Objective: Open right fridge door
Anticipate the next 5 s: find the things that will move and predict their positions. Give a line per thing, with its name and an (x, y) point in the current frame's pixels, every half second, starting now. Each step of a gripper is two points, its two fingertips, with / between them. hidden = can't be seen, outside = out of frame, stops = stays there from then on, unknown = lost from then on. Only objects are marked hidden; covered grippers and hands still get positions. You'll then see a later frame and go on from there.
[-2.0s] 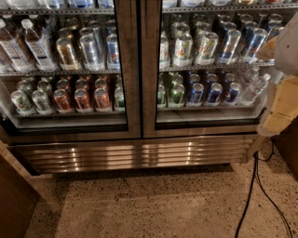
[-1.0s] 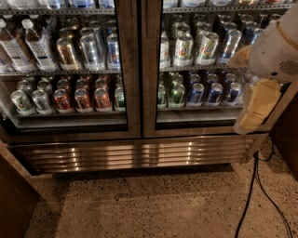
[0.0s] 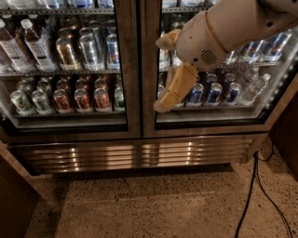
robot gripper: (157, 107)/(157, 43) (150, 80)/(157, 28) (142, 53)/(157, 14) (142, 37)/(155, 7) (135, 23)/(148, 2) (135, 22)/(148, 2) (134, 23)/(147, 4) (132, 24)/(146, 5) (132, 16)/(145, 3) (135, 8)/(145, 2) (138, 4)/(146, 1)

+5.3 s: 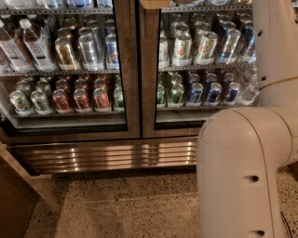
robot gripper: (141, 2)/(147, 0) (139, 2)/(146, 0) (136, 2)/(144, 0) (137, 4)/(145, 1) (138, 7)/(145, 2) (139, 8)/(145, 2) (141, 9)/(147, 3) (143, 10)/(148, 4) stops

